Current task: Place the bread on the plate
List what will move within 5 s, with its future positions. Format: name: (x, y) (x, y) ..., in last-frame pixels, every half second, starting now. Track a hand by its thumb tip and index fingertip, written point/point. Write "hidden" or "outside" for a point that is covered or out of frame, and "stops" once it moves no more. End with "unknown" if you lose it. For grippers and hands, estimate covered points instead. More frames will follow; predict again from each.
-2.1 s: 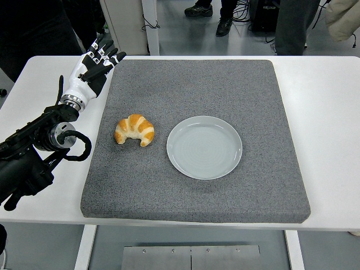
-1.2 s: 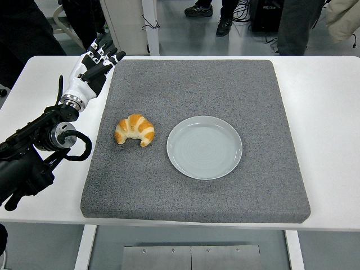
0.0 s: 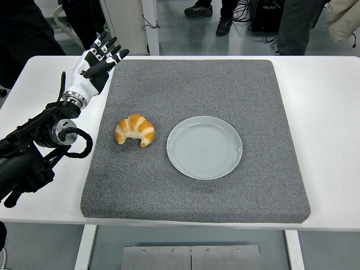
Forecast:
golden croissant: (134, 129) (134, 129) (134, 129) (134, 129) (134, 129) (134, 129) (135, 129) (135, 128) (136, 128) (135, 118) (131, 79)
black and white robot hand: (128, 51)/(106, 32) (132, 41)/(113, 17) (143, 73)/(133, 25) (139, 116)/(148, 67) (131, 132)/(147, 84) (134, 145)/(150, 98) (141, 141)/(152, 97) (142, 140)/(155, 105) (144, 139)/(155, 117) (143, 129)/(154, 111) (140, 91)/(151, 73)

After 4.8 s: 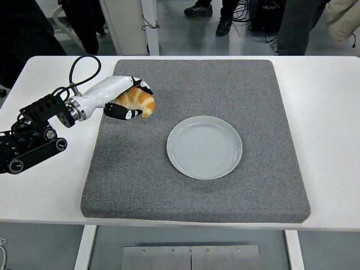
golden croissant: (134, 100) (129, 53) (142, 47) (196, 68) (210, 108) (204, 134) (196, 142) (199, 143) (200, 143) (201, 142) (202, 137)
black and white robot hand: (142, 112)/(153, 94) (138, 66)/(150, 47) (151, 61)/(163, 41) (204, 82)/(220, 63) (216, 120)/(234, 103) (209, 143)/(226, 129) (201, 152)/(217, 137) (205, 153)/(219, 138) (206, 153)/(220, 138) (208, 154)/(225, 128) (206, 150)/(224, 111)

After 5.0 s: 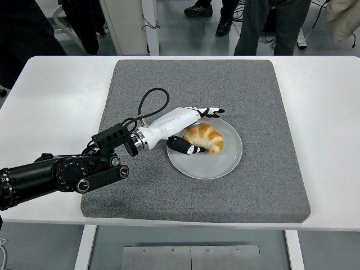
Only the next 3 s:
black and white robot hand: (206, 150)/(224, 111) (209, 122)/(217, 73) (199, 73)/(186, 25) (169, 38)/(142, 3) (144, 39)/(119, 12) (129, 47)/(108, 23) (124, 51)/(104, 28)

